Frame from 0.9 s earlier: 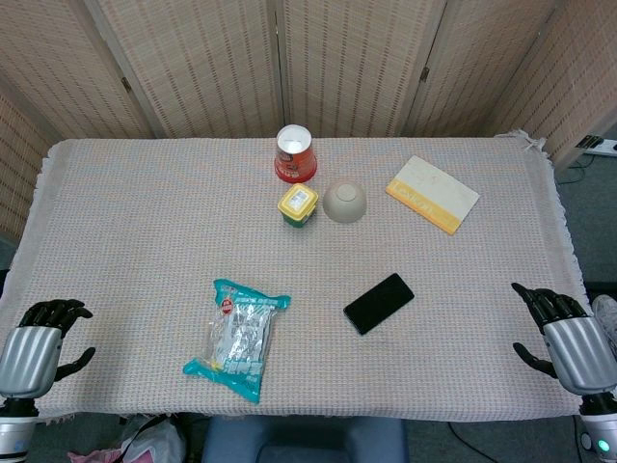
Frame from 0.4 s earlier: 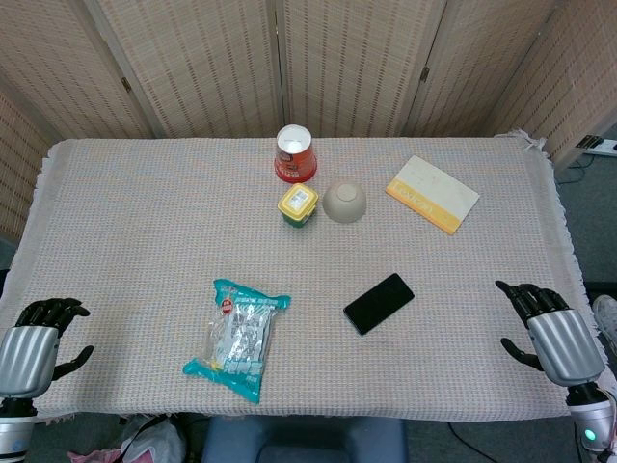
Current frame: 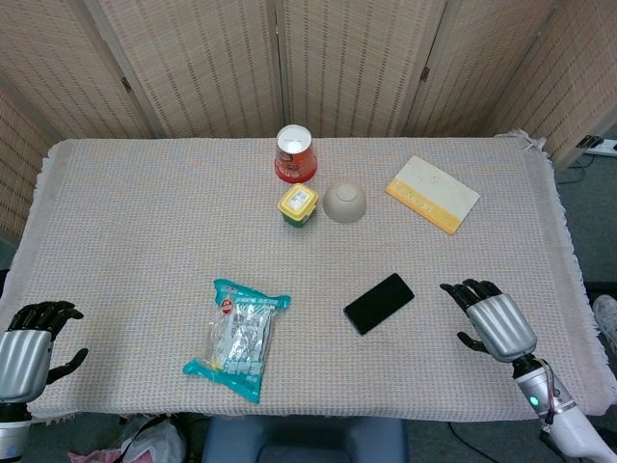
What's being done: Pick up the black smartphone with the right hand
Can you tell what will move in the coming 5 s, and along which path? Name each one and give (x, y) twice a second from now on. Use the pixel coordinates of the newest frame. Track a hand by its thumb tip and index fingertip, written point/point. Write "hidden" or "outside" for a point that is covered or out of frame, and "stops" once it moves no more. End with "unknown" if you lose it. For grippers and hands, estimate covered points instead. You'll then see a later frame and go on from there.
black smartphone with blue back: (379, 304) (379, 304) (379, 304) (379, 304) (377, 301) (373, 297) (371, 300) (372, 305) (369, 295) (367, 286) (367, 286)
left robot hand: (87, 350)/(83, 316) (82, 351)/(78, 317) (79, 352)/(75, 319) (79, 353)/(75, 319) (78, 353)/(74, 319) (77, 353)/(72, 319) (75, 353)/(70, 320) (75, 353)/(70, 320) (73, 354)/(68, 320) (71, 354)/(66, 320) (72, 349)/(67, 315)
right robot hand: (459, 334)/(441, 286) (418, 325)/(394, 281) (400, 322)/(375, 283) (388, 320)/(363, 285) (383, 317)/(359, 285) (377, 313)/(357, 285) (374, 314)/(355, 290) (378, 315)/(362, 299) (369, 300)/(356, 289) (369, 276)/(356, 261) (423, 282)/(405, 243)

